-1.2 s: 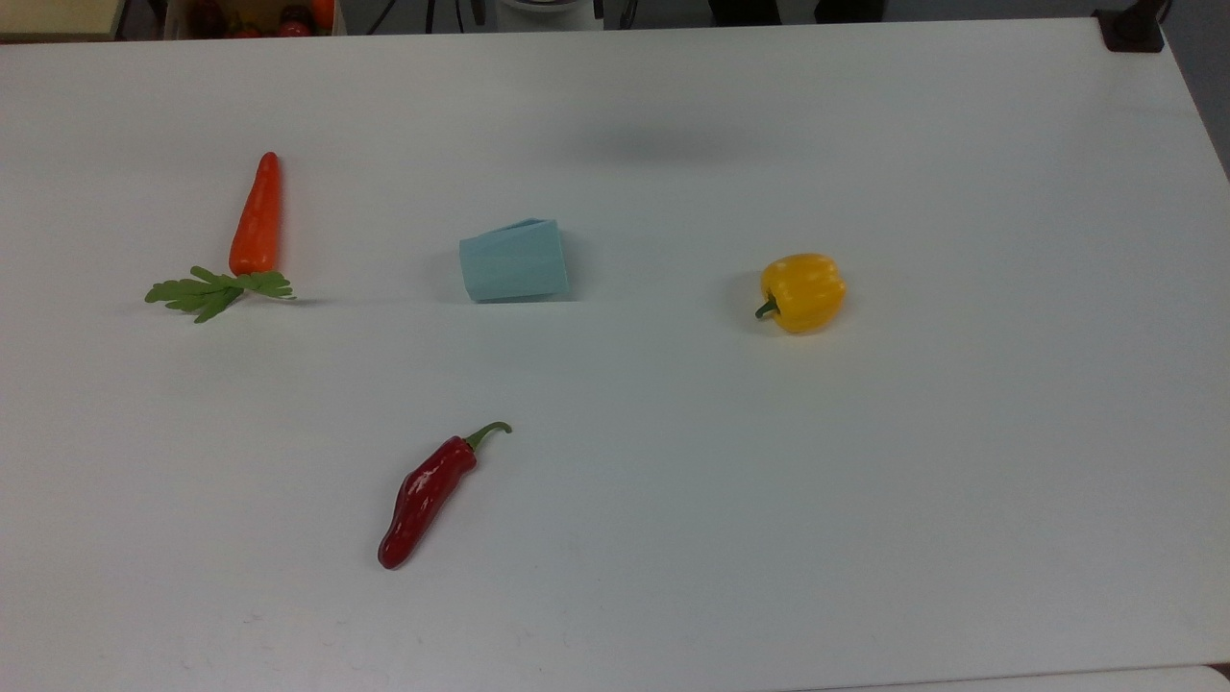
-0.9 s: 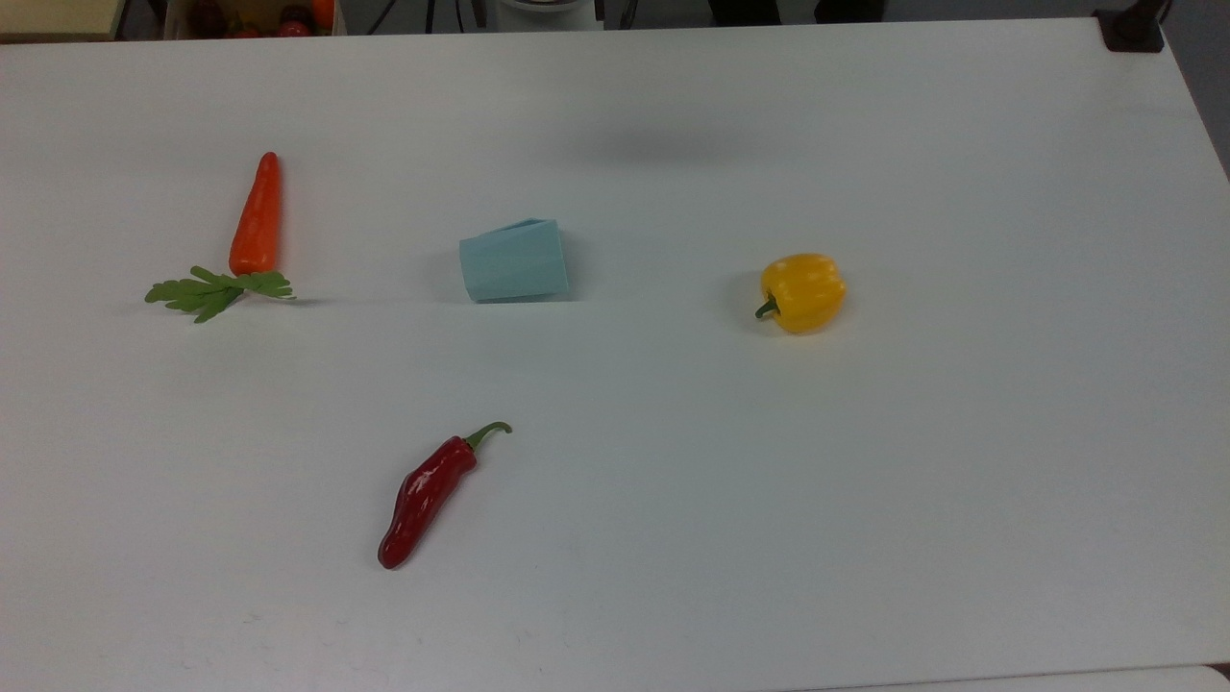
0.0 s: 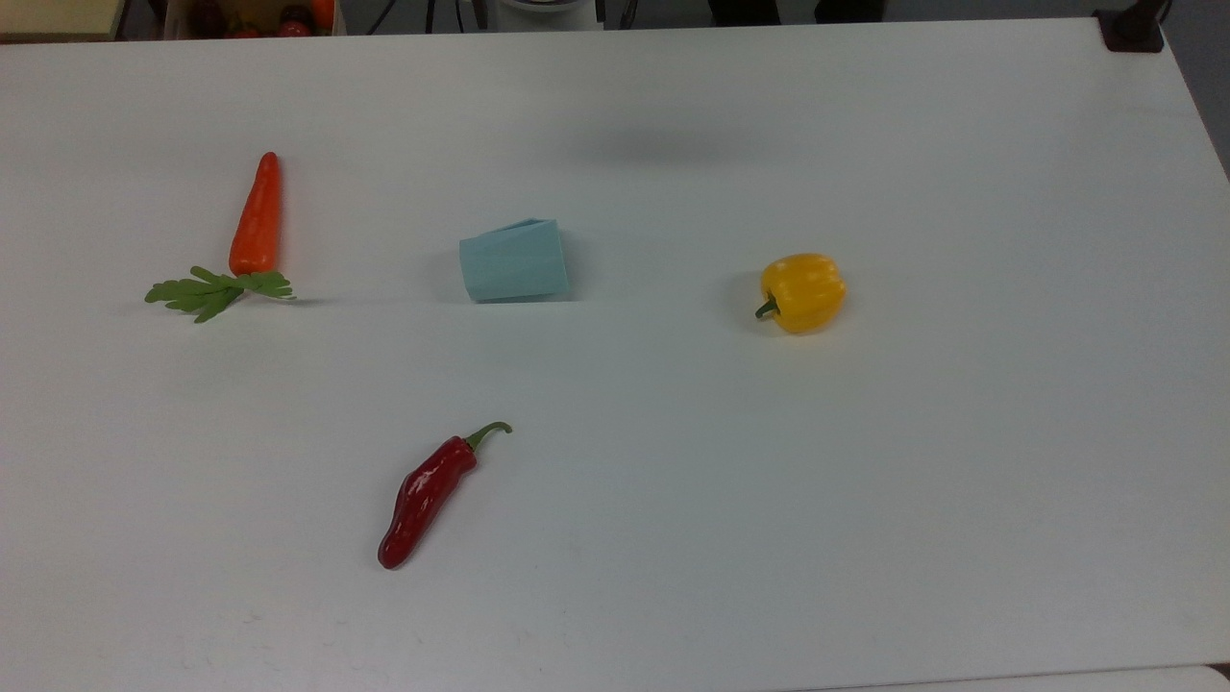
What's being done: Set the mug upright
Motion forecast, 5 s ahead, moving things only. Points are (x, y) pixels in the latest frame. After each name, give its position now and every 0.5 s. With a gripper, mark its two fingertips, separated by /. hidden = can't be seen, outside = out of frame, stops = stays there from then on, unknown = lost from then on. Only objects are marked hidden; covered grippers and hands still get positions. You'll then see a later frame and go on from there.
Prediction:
light blue hexagonal mug: (515, 263) (515, 263) (515, 263) (515, 263) (515, 263) (515, 263) (515, 263) (514, 263) (514, 260) (516, 239) (529, 212)
gripper: (487, 24)/(594, 16) (493, 24)/(600, 16) (534, 40)/(639, 32) (570, 108)/(664, 130) (553, 200)/(631, 229) (538, 238)/(606, 262) (516, 248)/(578, 270) (481, 248)/(539, 269) (482, 258)/(500, 265) (479, 242)/(484, 244) (496, 201)/(503, 201)

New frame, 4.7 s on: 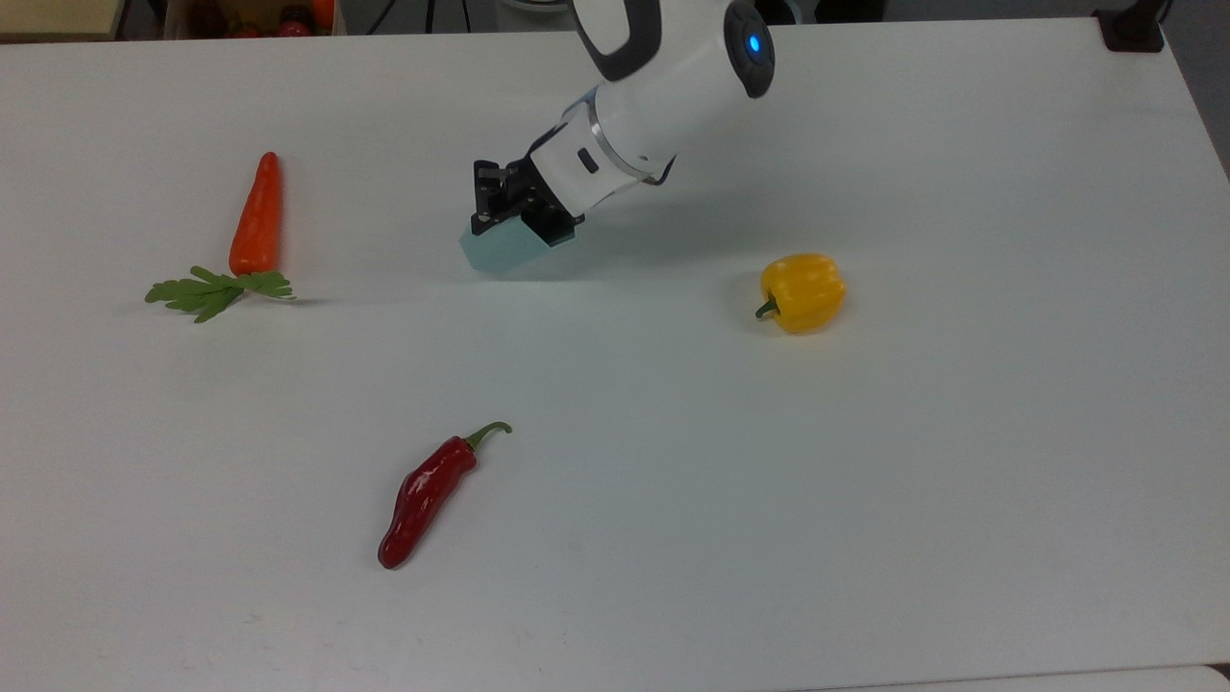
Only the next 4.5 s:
light blue hexagonal mug: (517, 229) (536, 203) (518, 194) (504, 215) (512, 241) stops
gripper: (479, 229)/(484, 231) (506, 199)/(513, 198) (482, 218)/(489, 215) (470, 248)/(477, 246) (484, 272)/(490, 269) (476, 283)/(508, 271) (438, 257)/(523, 231) (429, 90)/(533, 79) outside (444, 5)/(556, 1)

